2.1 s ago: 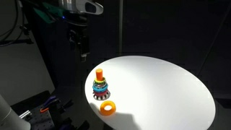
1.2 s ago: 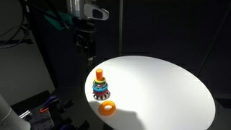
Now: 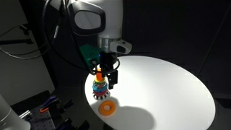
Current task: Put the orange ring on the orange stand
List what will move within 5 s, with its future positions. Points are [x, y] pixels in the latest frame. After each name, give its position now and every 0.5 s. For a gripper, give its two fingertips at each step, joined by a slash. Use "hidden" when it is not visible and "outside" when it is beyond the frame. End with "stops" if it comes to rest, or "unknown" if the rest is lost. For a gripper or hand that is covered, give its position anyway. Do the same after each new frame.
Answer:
orange ring: [107, 108] [107, 108] [107, 108] [107, 108] [107, 108] [107, 108] [107, 108] [107, 108] [107, 110] [109, 105] [113, 92]
gripper: [110, 89]/[104, 78] [110, 90]/[104, 79] [111, 96]/[105, 85] [110, 109]/[106, 95] [110, 118]/[106, 104] [111, 122]/[106, 107] [112, 122]/[107, 108] [111, 121]/[108, 109] [110, 117]/[109, 113] [112, 112]/[111, 109] [117, 98]/[116, 95]

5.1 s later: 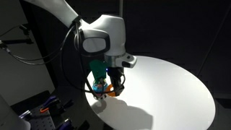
orange ring: [113, 90] [112, 77] [109, 67] [104, 65] [100, 66] [99, 68] [98, 69] [97, 70] [97, 71] stops
gripper: [117, 96]/[116, 93] [117, 81]/[115, 79] [113, 71]/[111, 69] [107, 69]/[105, 68] [104, 71]/[102, 69] [102, 72]/[101, 70] [102, 74]/[100, 72] [103, 76]/[99, 73] [104, 78]/[97, 72] [105, 77]/[97, 70] [106, 74]/[98, 68]

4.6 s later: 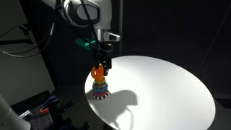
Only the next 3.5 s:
gripper: [105, 76]/[97, 70] [106, 74]/[98, 68] [106, 74]/[99, 68] [108, 73]/[100, 68] [110, 74]/[102, 68] [108, 72]/[100, 66] [105, 74]/[98, 67] [105, 77]/[98, 70]

